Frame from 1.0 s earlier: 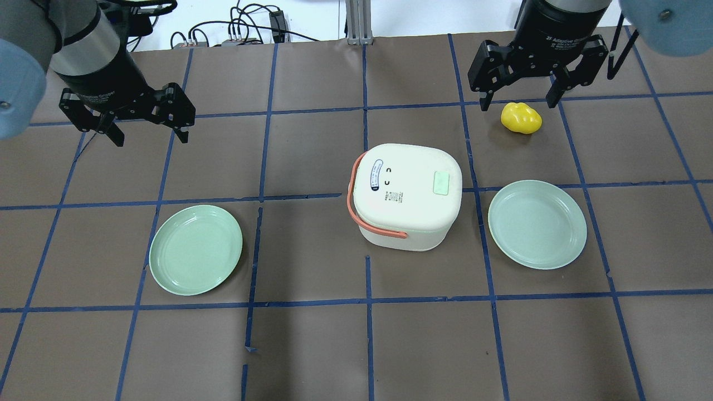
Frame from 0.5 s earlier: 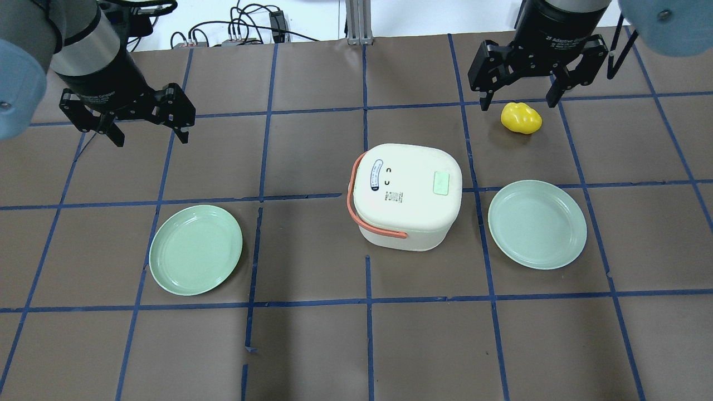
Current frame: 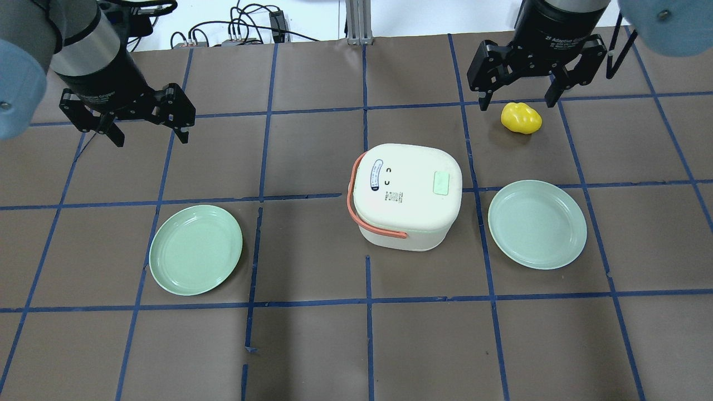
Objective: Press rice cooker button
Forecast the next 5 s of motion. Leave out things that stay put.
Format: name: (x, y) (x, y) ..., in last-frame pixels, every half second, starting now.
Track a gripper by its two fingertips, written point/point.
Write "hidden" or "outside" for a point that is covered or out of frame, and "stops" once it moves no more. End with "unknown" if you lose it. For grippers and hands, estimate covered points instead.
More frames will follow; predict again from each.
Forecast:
robot's right gripper: (485, 105)/(546, 102) (484, 105)/(546, 102) (485, 107)/(547, 104) (485, 115)/(535, 114) (464, 145)/(467, 145) (447, 166)/(447, 166) (439, 178)/(440, 178) (439, 180)/(440, 180) stops

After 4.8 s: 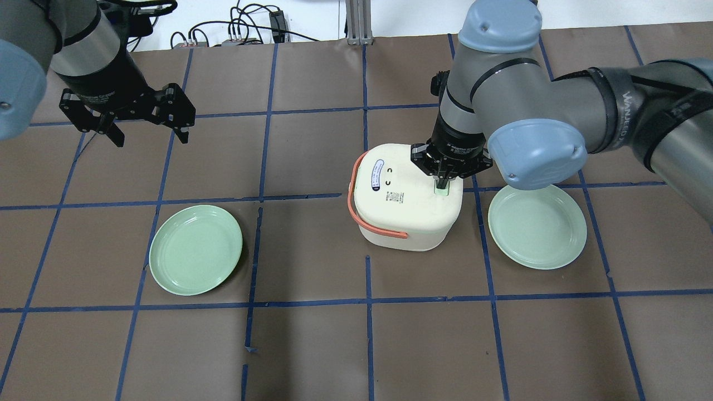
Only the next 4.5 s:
white rice cooker lid: (408, 187) (409, 185) (407, 174) (391, 163) (372, 153) (364, 149) stops
robot's right gripper: (442, 183)/(442, 183) (442, 182)/(442, 182) (442, 150)/(446, 150) (481, 105)/(505, 108) (487, 105)/(536, 105) (496, 114)/(558, 108) (494, 113)/(556, 108) (487, 113)/(548, 110) stops

